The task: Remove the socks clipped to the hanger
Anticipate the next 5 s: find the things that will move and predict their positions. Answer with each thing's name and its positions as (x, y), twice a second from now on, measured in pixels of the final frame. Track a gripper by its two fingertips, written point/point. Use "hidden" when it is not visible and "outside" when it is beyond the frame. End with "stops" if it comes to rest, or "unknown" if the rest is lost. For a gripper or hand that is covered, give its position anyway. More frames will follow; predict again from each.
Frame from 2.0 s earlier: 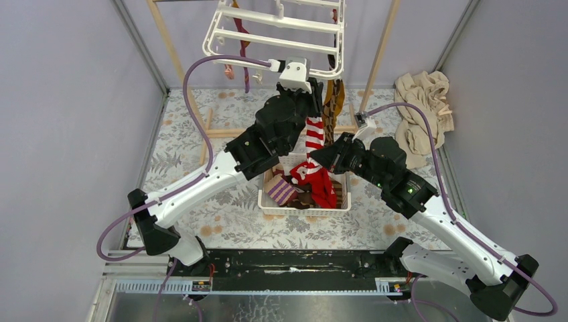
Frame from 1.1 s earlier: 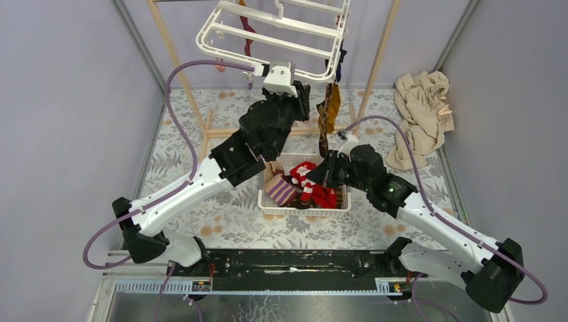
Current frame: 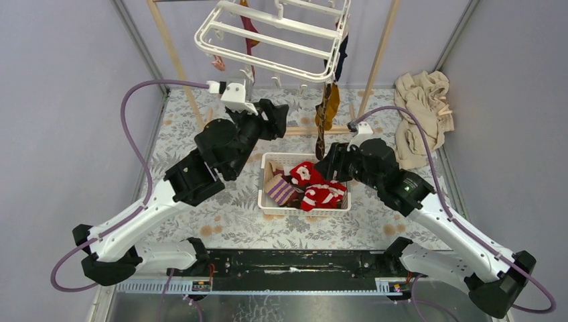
brown argyle sock: (323, 120) (335, 101) (344, 96) (343, 89) (340, 89) (346, 93) (345, 98) (341, 105) (338, 114) (334, 124) (331, 133)
mustard yellow sock: (329, 101) (328, 98) (329, 86) (328, 78) (329, 80) (330, 84) stops
maroon and purple sock: (249, 43) (235, 56) (228, 68) (223, 70) (220, 70) (222, 70) (228, 66) (233, 65) (236, 67) (235, 69) (229, 70)
navy sock with red cuff: (340, 53) (328, 49) (315, 41) (307, 39) (309, 39) (313, 41) (314, 42) (315, 43) (321, 45) (322, 45) (316, 45)
robot's left gripper: (266, 102)/(286, 104) (257, 125)/(285, 128) (254, 132)/(281, 136) (257, 137)/(284, 141) (257, 137)/(284, 141) (256, 138)/(284, 142) (256, 138)/(283, 142) (255, 138)/(283, 142) (260, 144)/(286, 150) (272, 152)/(296, 160) (286, 142)/(306, 150)
robot's right gripper: (315, 165)/(329, 163) (322, 151)/(337, 150) (356, 127)/(371, 129) (347, 111)/(358, 112) (342, 105)/(344, 104) (339, 110)/(344, 109) (344, 108)/(361, 105) (334, 118)/(339, 117) (338, 119)/(338, 119) (326, 131)/(326, 131) (325, 138)/(325, 138)

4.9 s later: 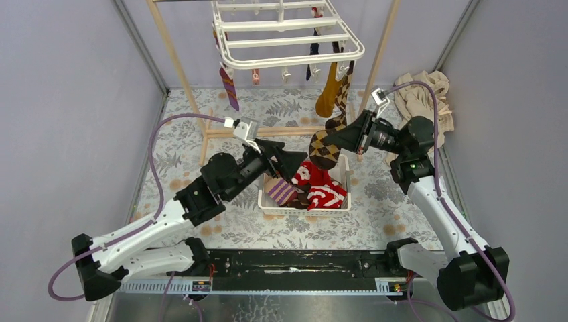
brown argyle sock: (331, 133) (331, 134) (329, 131) (328, 128) (330, 123) (334, 117) stops
maroon and purple sock: (226, 70) (238, 69) stops
navy sock with red cuff: (313, 45) (326, 45) stops
robot's left gripper: (286, 144)/(306, 152) (303, 143)/(320, 153) (317, 149)/(319, 151) (316, 145)/(316, 145) (320, 140)/(320, 140) (324, 138)/(324, 138) (324, 138)/(324, 138) (318, 138)/(318, 138) stops
robot's right gripper: (325, 137)/(325, 137) (323, 142)/(323, 142) (323, 142)/(323, 142) (330, 131)/(333, 129) (358, 96)/(375, 96) (359, 78)/(381, 78) (352, 70)/(372, 66) (358, 63)/(374, 59) (355, 60)/(365, 56) (355, 55)/(364, 51) (344, 58)/(354, 53)

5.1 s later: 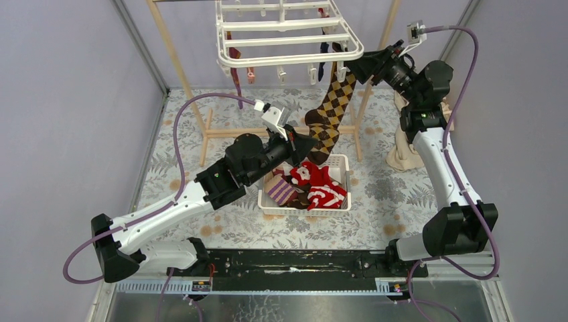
brown argyle sock: (332, 115) (332, 114) (323, 140) (301, 177) (303, 175) (310, 182) (306, 181) (304, 182) stops
robot's left gripper: (317, 139)/(317, 139) (317, 139)/(317, 139) (317, 139)/(317, 139) (312, 143)/(312, 143) (306, 167)/(306, 167) (301, 174)/(307, 177) (285, 166)/(304, 171) (276, 162)/(300, 167) stops
robot's right gripper: (344, 58)/(353, 54) (347, 53)/(356, 50) (350, 51)/(353, 50) (344, 68)/(357, 66) (345, 115)/(360, 117) (333, 142)/(349, 142) (315, 172)/(332, 168) (312, 197)/(332, 194) (298, 179)/(318, 177) (304, 188)/(324, 185) (299, 175)/(319, 170)

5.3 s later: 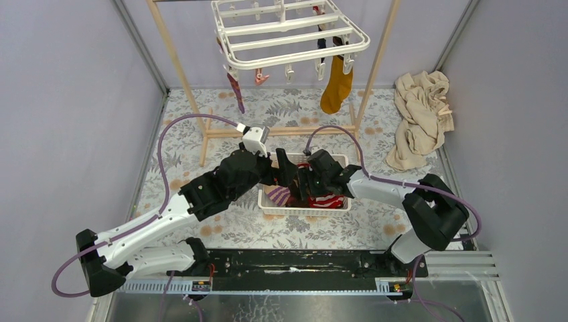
mustard yellow sock: (336, 81) (336, 82) (337, 82) (337, 81) (337, 82) (337, 80) (337, 81) (344, 82) (344, 85) (305, 91) (266, 97)
maroon and purple sock: (233, 73) (232, 73) (232, 74) (231, 72) (233, 75) (230, 72) (233, 76) (236, 78) (241, 77) (265, 64) (288, 51)
navy sock with red cuff: (320, 44) (319, 43) (319, 44) (319, 44) (319, 44) (319, 44) (320, 43) (322, 42) (325, 44) (333, 64) (341, 84)
robot's left gripper: (273, 162)/(297, 167) (273, 162)/(297, 167) (270, 169)/(292, 175) (259, 177)/(280, 184) (259, 187)/(281, 194) (264, 196)/(285, 204) (269, 193)/(291, 200) (269, 193)/(291, 199) (270, 194)/(291, 200) (268, 195)/(289, 200) (262, 198)/(282, 202)
robot's right gripper: (300, 195)/(318, 190) (303, 184)/(322, 178) (317, 194)/(338, 188) (323, 194)/(345, 190) (330, 148)/(353, 151) (337, 108)/(354, 112) (335, 88)/(348, 90) (342, 84)/(343, 84) (334, 92)/(335, 92) (289, 102)/(289, 102) (242, 104)/(243, 104)

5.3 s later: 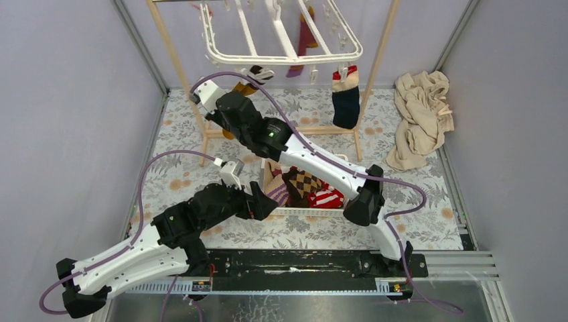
mustard yellow sock: (240, 101) (238, 108) (246, 110) (252, 108) (253, 110) (266, 113) (284, 115) (284, 121) (266, 127) stops
maroon and purple sock: (304, 43) (339, 61) (350, 72) (344, 66) (329, 52) (321, 42) (307, 38) (301, 45) (309, 39) (323, 45) (337, 51)
navy sock with red cuff: (346, 98) (298, 116) (279, 120) (294, 117) (321, 111) (333, 104) (341, 102) (348, 92) (349, 92) (332, 101) (314, 111)
robot's left gripper: (258, 200)/(278, 204) (257, 201)/(277, 205) (259, 192)/(280, 196) (262, 167)/(283, 171) (244, 138)/(269, 142) (233, 112)/(262, 115) (243, 102)/(271, 106) (243, 102)/(270, 107) (219, 111)/(247, 114) (216, 114)/(244, 117) (231, 106)/(260, 110)
robot's right gripper: (223, 106)/(223, 106) (233, 127)/(233, 127) (251, 122)/(251, 121) (256, 125)/(257, 125) (258, 124)/(258, 124) (267, 119)/(267, 119) (285, 119)/(285, 119) (297, 127)/(297, 127) (264, 123)/(264, 123) (252, 139)/(252, 139) (272, 138)/(272, 138)

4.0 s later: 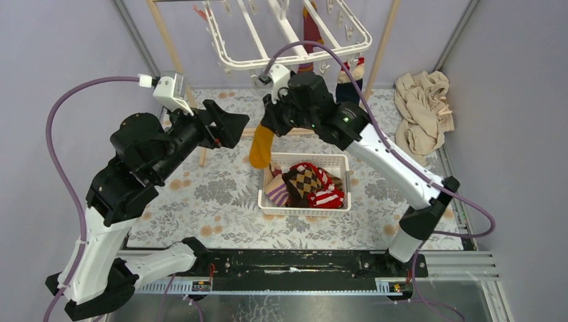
mustard yellow sock: (265, 127) (266, 128) (266, 129) (267, 129) (269, 130) (271, 131) (282, 132) stops
maroon and purple sock: (310, 39) (324, 45) (338, 51) (339, 52) (333, 51) (326, 49) stops
navy sock with red cuff: (349, 92) (331, 102) (314, 111) (309, 116) (313, 116) (318, 116) (323, 110) stops
robot's left gripper: (218, 112)/(246, 115) (216, 114)/(244, 117) (231, 105)/(260, 109) (221, 84)/(250, 87) (223, 78)/(249, 83) (236, 75)/(259, 83) (240, 72)/(263, 80) (243, 65)/(263, 72) (247, 67)/(263, 73) (245, 65)/(260, 72) (247, 61)/(259, 67)
robot's right gripper: (263, 123)/(263, 123) (253, 140)/(253, 140) (271, 138)/(272, 138) (271, 136)/(271, 136) (271, 137)/(271, 136) (271, 139)/(271, 139) (285, 136)/(285, 136) stops

